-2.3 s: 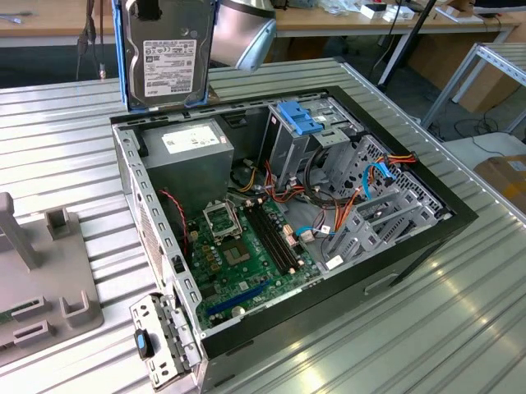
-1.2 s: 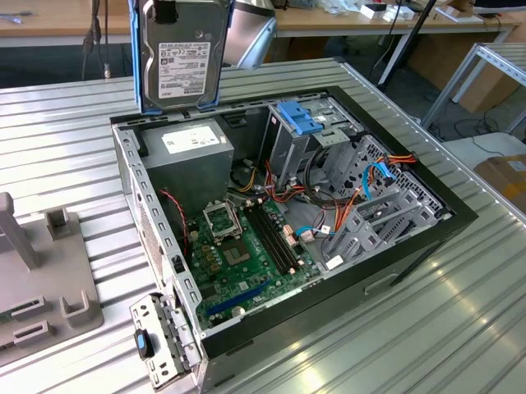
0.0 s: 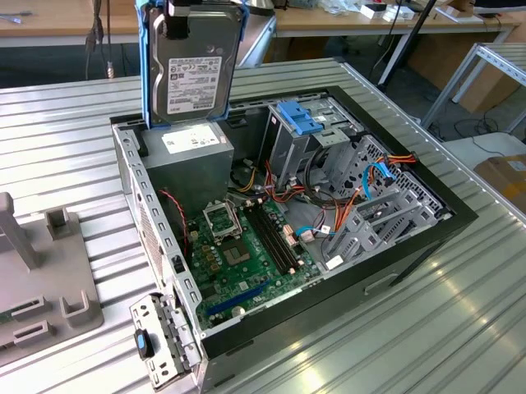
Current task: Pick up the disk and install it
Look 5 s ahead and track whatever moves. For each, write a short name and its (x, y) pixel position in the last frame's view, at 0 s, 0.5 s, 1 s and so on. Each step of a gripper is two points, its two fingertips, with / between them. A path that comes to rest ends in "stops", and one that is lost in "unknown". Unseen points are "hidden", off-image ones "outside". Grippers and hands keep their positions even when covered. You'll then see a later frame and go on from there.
hard disk in blue caddy: (192, 63) (197, 69) (202, 73) (207, 74) (212, 76) (219, 74) (222, 74) (223, 76) (229, 82) (235, 88) (241, 95)
gripper: (169, 24)/(177, 38) (175, 33)/(184, 48) (179, 39)/(188, 54) (179, 39)/(189, 54) (192, 38)/(202, 53) (196, 38)/(206, 52) (199, 39)/(209, 54) (199, 40)/(210, 55) (208, 51)/(219, 67) (216, 61)/(227, 78) (221, 69)/(233, 86)

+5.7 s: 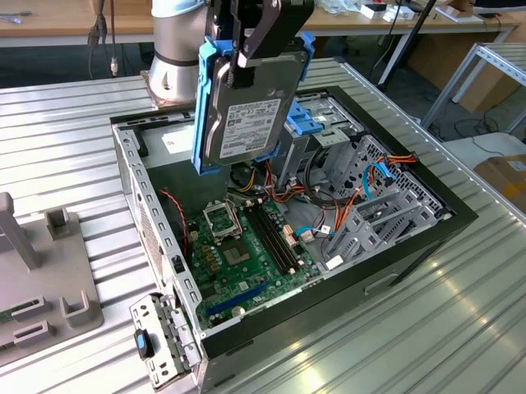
hard disk in blue caddy: (250, 104) (259, 113) (267, 122) (276, 131) (283, 137) (290, 142) (297, 148) (301, 151) (304, 152) (306, 153) (310, 153)
gripper: (229, 68)/(241, 85) (238, 70)/(250, 87) (246, 80)/(259, 98) (262, 100)/(276, 119) (267, 107)/(283, 127) (268, 107)/(284, 127) (281, 107)/(296, 128) (289, 116)/(305, 138) (289, 117)/(305, 138) (289, 117)/(305, 138) (299, 115)/(315, 135)

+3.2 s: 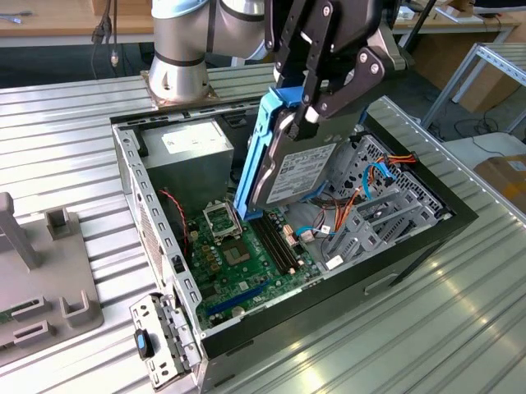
hard disk in blue caddy: (300, 150) (302, 151) (305, 152) (307, 153) (313, 152) (322, 150) (331, 148) (339, 146) (344, 144) (346, 144) (350, 144)
gripper: (286, 114)/(302, 135) (289, 117)/(305, 138) (289, 117)/(305, 138) (290, 117)/(306, 138) (303, 114)/(320, 134) (317, 111)/(334, 131) (331, 109)/(348, 128) (338, 107)/(355, 126) (338, 107)/(355, 126) (339, 107)/(356, 126) (344, 106)/(361, 125)

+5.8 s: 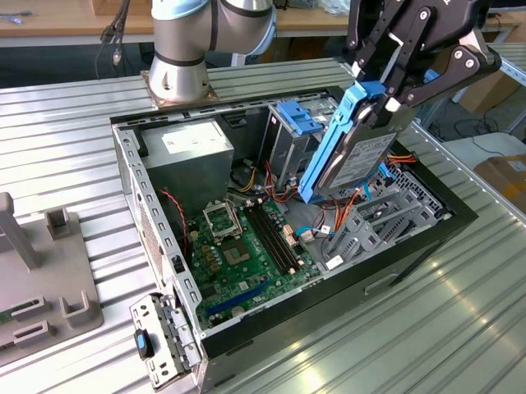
hard disk in blue caddy: (362, 140) (363, 140) (367, 139) (375, 137) (383, 136) (390, 134) (400, 135) (410, 137) (419, 142) (426, 149) (423, 154)
gripper: (357, 104)/(374, 122) (359, 103)/(376, 121) (363, 102)/(380, 120) (375, 100)/(392, 117) (383, 98)/(400, 115) (396, 96)/(413, 112) (411, 93)/(428, 109) (424, 97)/(441, 113) (435, 106)/(453, 123) (440, 113)/(458, 130) (435, 121)/(453, 138)

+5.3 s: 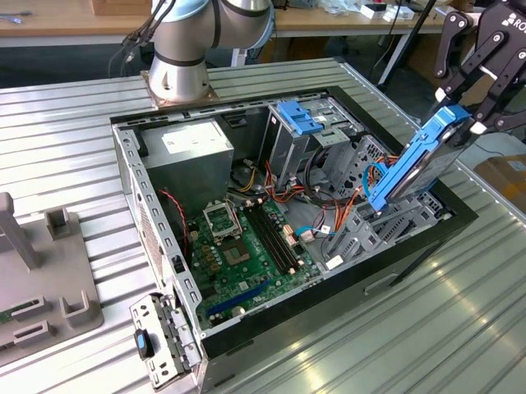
hard disk in blue caddy: (422, 157) (421, 158) (421, 158) (417, 162) (413, 164) (411, 166) (409, 167) (408, 169) (407, 170) (405, 173) (403, 177)
gripper: (435, 122)/(453, 139) (435, 124)/(452, 141) (434, 125)/(452, 142) (427, 130)/(444, 146) (425, 133)/(441, 149) (423, 135)/(439, 151) (422, 137)/(438, 153) (421, 138)/(437, 154) (420, 139)/(436, 155) (419, 141)/(435, 157) (418, 143)/(433, 159)

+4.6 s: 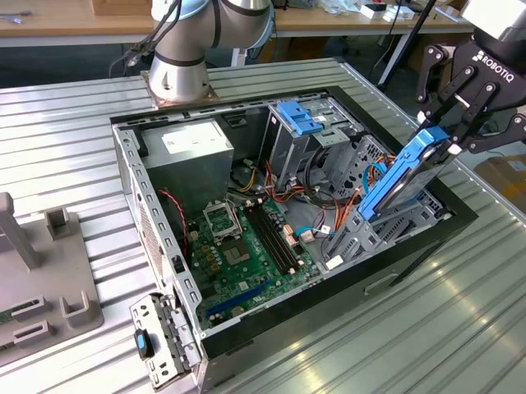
hard disk in blue caddy: (405, 173) (402, 178) (399, 182) (395, 186) (393, 189) (391, 190) (388, 195) (385, 199) (382, 203) (380, 205) (378, 207)
gripper: (419, 141)/(434, 157) (415, 147)/(430, 163) (407, 158)/(421, 174) (406, 158)/(421, 174) (404, 161)/(419, 177) (403, 162)/(418, 178) (399, 169)/(413, 184) (394, 175)/(408, 190) (392, 178)/(406, 193) (389, 183)/(402, 198) (387, 186)/(399, 201)

